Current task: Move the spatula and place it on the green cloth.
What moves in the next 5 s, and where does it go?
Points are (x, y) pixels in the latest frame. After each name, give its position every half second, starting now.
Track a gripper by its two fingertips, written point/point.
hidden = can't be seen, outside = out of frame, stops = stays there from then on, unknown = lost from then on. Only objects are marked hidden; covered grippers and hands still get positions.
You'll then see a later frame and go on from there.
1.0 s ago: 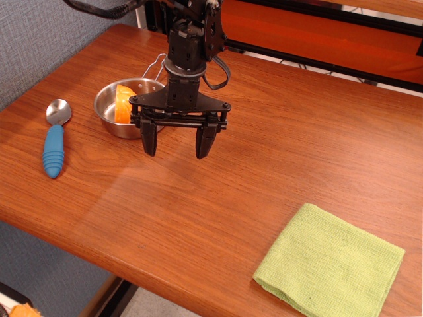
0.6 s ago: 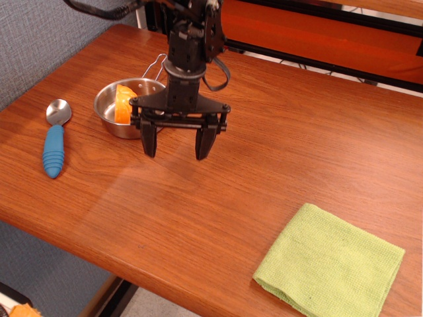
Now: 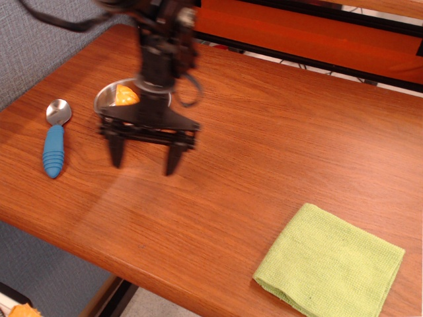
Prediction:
spoon with blue handle: (56, 138) (56, 138) (56, 138) (56, 138) (54, 141) (49, 143) (77, 134) (153, 130) (229, 126) (284, 160) (318, 207)
black robot gripper: (117, 167)/(169, 174) (58, 158)/(113, 162) (35, 153)/(86, 155) (29, 152)/(76, 149) (36, 152)/(70, 150) (34, 154)/(61, 154) (62, 144)/(87, 148) (136, 137)/(159, 144) (211, 129)/(231, 140) (267, 165)/(288, 178) (295, 212)/(319, 230)

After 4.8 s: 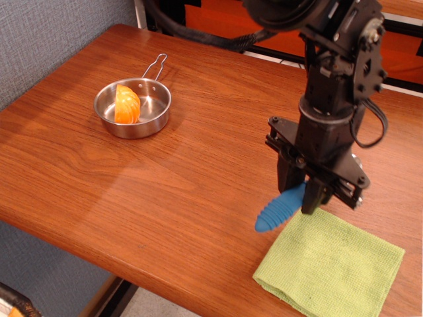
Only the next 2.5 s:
spoon with blue handle: (307, 191) (328, 226) (327, 244) (327, 252) stops
black robot gripper: (286, 195)/(308, 213) (304, 230)/(330, 251) (300, 244)/(329, 268) (287, 226)/(330, 263) (269, 190)/(319, 222) (246, 158)/(294, 183)

